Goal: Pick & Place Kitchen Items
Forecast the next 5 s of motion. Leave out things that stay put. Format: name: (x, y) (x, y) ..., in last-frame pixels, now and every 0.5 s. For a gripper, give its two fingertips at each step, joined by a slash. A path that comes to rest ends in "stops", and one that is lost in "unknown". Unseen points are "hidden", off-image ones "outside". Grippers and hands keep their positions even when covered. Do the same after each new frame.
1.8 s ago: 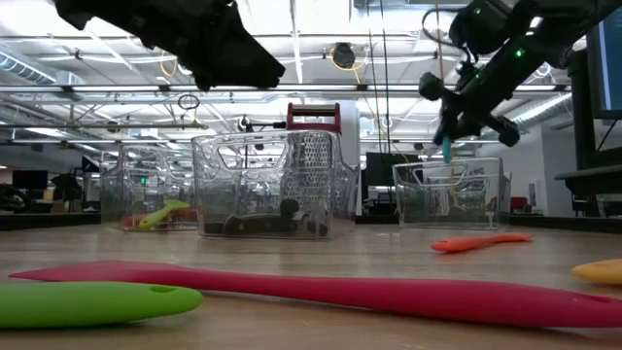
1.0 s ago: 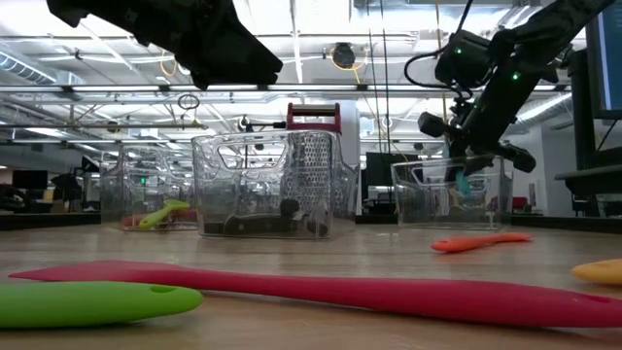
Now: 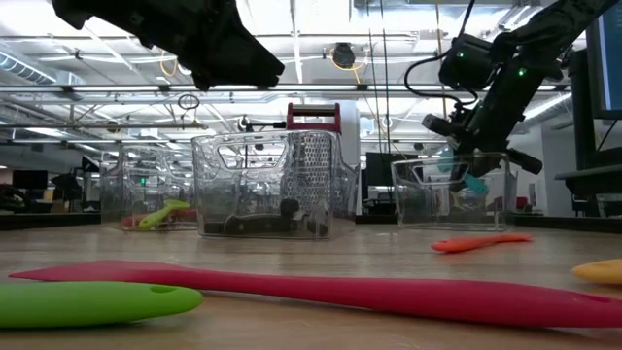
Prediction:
teal silicone utensil: (463, 173) (466, 170) (475, 173) (483, 186) (478, 202) (473, 218) (471, 225) stops
robot's left gripper: (279, 81)/(284, 71) (280, 82)/(285, 73) (280, 84)/(285, 75) (280, 84)/(285, 75) (280, 85)/(285, 76) (279, 87)/(284, 78) (271, 96)/(269, 85) (202, 68)/(199, 26) (48, 107)/outside outside outside
robot's right gripper: (453, 195)/(454, 196) (454, 189)/(455, 190) (465, 195)/(466, 195) (473, 209)/(474, 210) (455, 204)/(464, 207) (446, 185)/(453, 188) (444, 130)/(445, 132) (454, 83)/(454, 86) stops

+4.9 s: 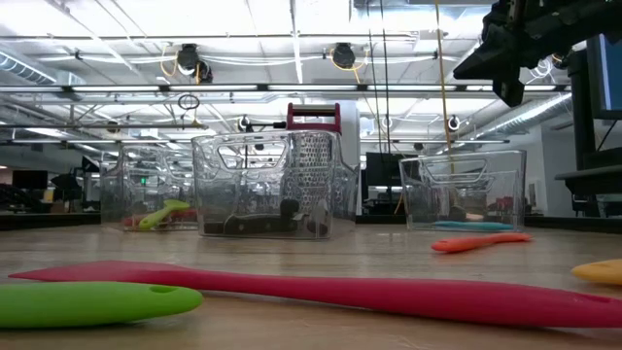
green silicone spatula: (87, 303) (87, 303) (87, 303) (87, 303) (87, 303) (87, 303) (92, 300) (101, 204) (176, 196) (262, 348) (262, 348)
robot's left gripper: outside outside outside outside outside outside outside outside outside (46, 13)/(46, 13) outside
robot's right gripper: (455, 79)/(455, 81) (455, 79)/(455, 81) (455, 79)/(455, 81) (451, 86)/(451, 87) (441, 113)/(441, 114) (441, 112)/(441, 114) (441, 112)/(441, 113) (442, 112)/(441, 113) (442, 104)/(442, 106) (448, 91)/(447, 93) (448, 91)/(447, 93)

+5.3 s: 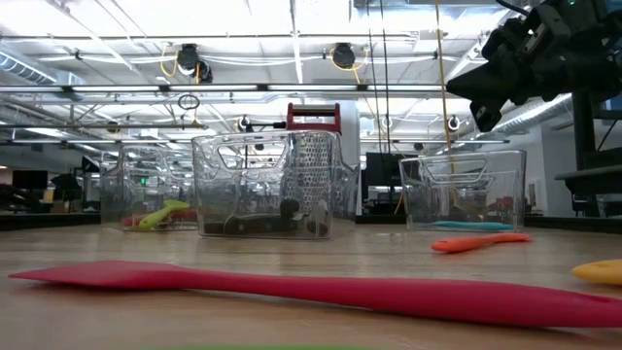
green silicone spatula: (262, 348) (262, 348) (262, 348) (262, 348) (262, 348) (262, 348) (262, 348) (262, 348) hidden hidden (272, 274)
robot's right gripper: (448, 91)/(447, 93) (448, 91)/(447, 93) (448, 92)/(447, 93) (448, 92)/(447, 94) (448, 92)/(447, 94) (448, 92)/(447, 94) (448, 92)/(447, 94) (448, 92)/(447, 94) (449, 94)/(448, 96) (458, 126)/(457, 128) (456, 121)/(455, 123)

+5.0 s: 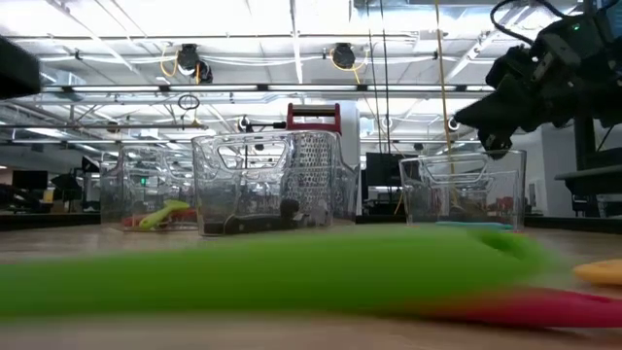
green silicone spatula: (272, 274) (202, 43) (292, 47) (328, 64) (330, 85) (332, 89) (336, 87) (340, 84) (351, 94) (374, 117) (432, 87)
robot's left gripper: outside (138, 90)/(134, 91) (252, 76)/(255, 71) (299, 85)/(304, 77) (295, 106)/(299, 100) (300, 105)/(304, 99) (305, 101)/(309, 95) (306, 99)/(310, 92) (309, 110)/(317, 94) (303, 76)/(307, 64) (279, 82)/(284, 78)
robot's right gripper: (456, 121)/(455, 123) (472, 67)/(470, 70) (518, 12)/(518, 12) (451, 48)/(451, 48) (410, 75)/(408, 74) (399, 91)/(389, 81) (383, 123)/(376, 103) (383, 120)/(382, 113) (396, 133)/(395, 131) (417, 155)/(416, 154) (449, 121)/(450, 121)

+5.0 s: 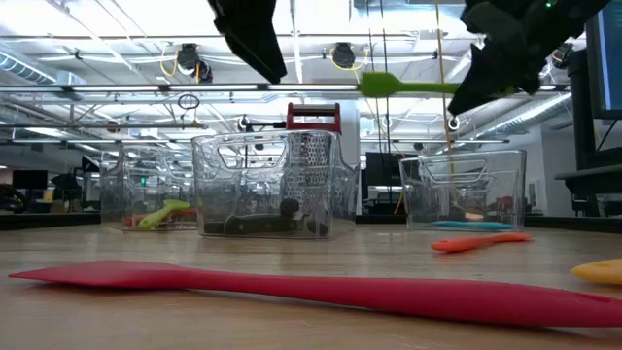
green silicone spatula: (432, 87) (491, 124) (478, 146) (467, 166) (465, 172) (463, 174) (467, 178) (477, 182) (486, 186) (479, 187) (479, 187)
robot's left gripper: (279, 82)/(284, 78) (288, 103)/(290, 102) (290, 94)/(284, 95) (266, 133)/(253, 137) (257, 121)/(234, 119) (247, 114)/(216, 106) (244, 113)/(212, 101) (244, 113)/(213, 100) stops
robot's right gripper: (449, 121)/(450, 121) (506, 142)/(508, 143) (484, 151)/(486, 152) (476, 170)/(480, 172) (472, 171)/(477, 172) (474, 169)/(479, 171) (467, 168)/(472, 170) (470, 170)/(475, 171) (494, 181)/(511, 184) (463, 174)/(488, 183) (461, 173)/(484, 182)

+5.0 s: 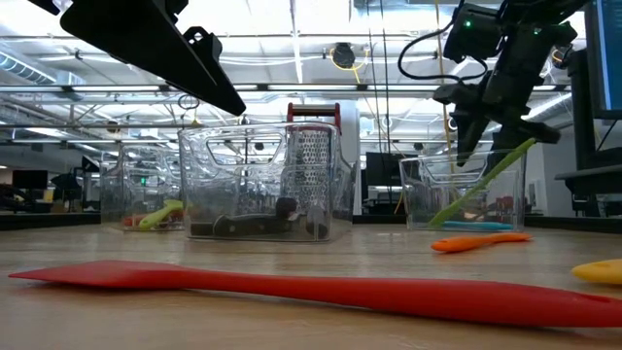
green silicone spatula: (479, 187) (479, 187) (479, 187) (479, 187) (479, 187) (482, 187) (492, 177) (485, 175) (470, 194) (453, 223) (453, 223)
robot's left gripper: (246, 111)/(216, 97) (250, 113)/(223, 100) (258, 119)/(241, 109) (258, 120)/(241, 109) (259, 120)/(243, 110) (259, 120)/(243, 110) (260, 120)/(245, 108) (260, 119)/(245, 108) (260, 118)/(242, 108) (249, 115)/(224, 102) (247, 115)/(224, 98)
robot's right gripper: (461, 173)/(484, 182) (471, 177)/(491, 183) (472, 180)/(489, 185) (475, 200)/(490, 204) (472, 201)/(481, 203) (476, 201)/(480, 202) (481, 190)/(484, 190) (472, 183)/(476, 183) (454, 195)/(464, 198) (453, 174)/(465, 181) (466, 131)/(466, 131)

